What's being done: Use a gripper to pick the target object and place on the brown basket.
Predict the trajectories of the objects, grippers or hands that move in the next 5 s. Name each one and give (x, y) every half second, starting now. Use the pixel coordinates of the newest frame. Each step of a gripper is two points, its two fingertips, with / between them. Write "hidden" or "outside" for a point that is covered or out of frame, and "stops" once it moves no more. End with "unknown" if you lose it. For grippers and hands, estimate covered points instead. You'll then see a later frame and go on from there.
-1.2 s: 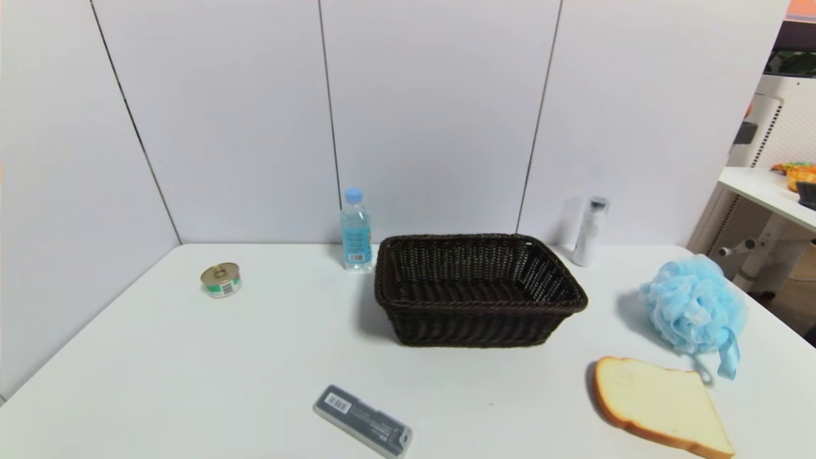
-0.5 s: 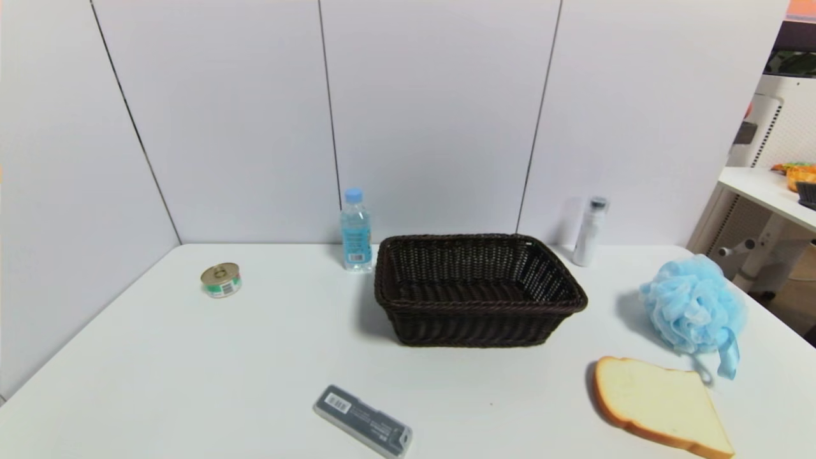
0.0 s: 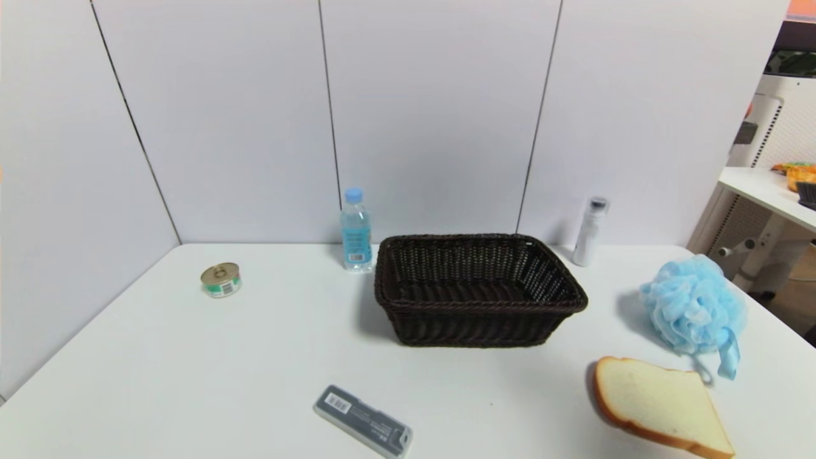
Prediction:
blue bath pouf: (694, 306) (694, 306) (694, 306) (695, 307) (696, 306) (698, 306) (692, 290) (644, 182) (537, 178) (498, 231) (466, 259)
black robot gripper: outside (747, 148)/(755, 144) (677, 238)/(689, 232) (654, 287)/(665, 276) (657, 292)/(665, 282) (662, 294)/(667, 285) (660, 282)/(663, 274) (612, 178)/(617, 172) (507, 177)/(514, 172) (467, 230)/(475, 221) (469, 224)/(476, 217)

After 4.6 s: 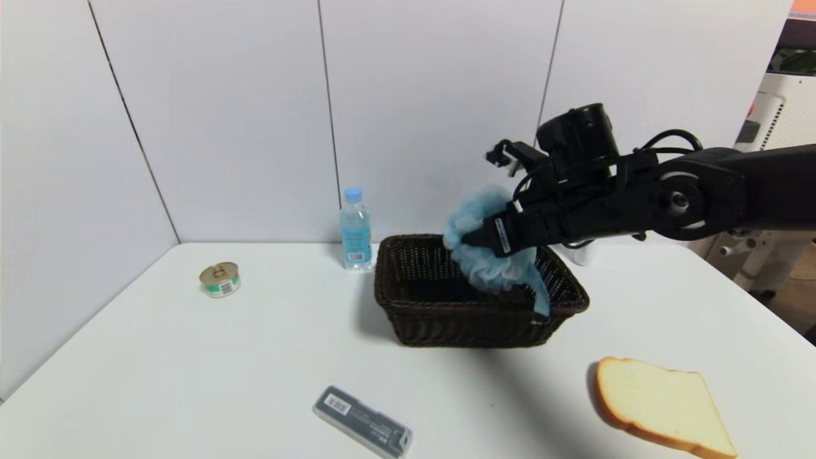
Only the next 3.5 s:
blue bath pouf: (492, 241) (460, 264) (436, 280) stops
black robot gripper: (460, 240)/(468, 231) (471, 220)/(478, 213) (513, 195)/(527, 190) (680, 224)/(733, 207) outside outside outside outside

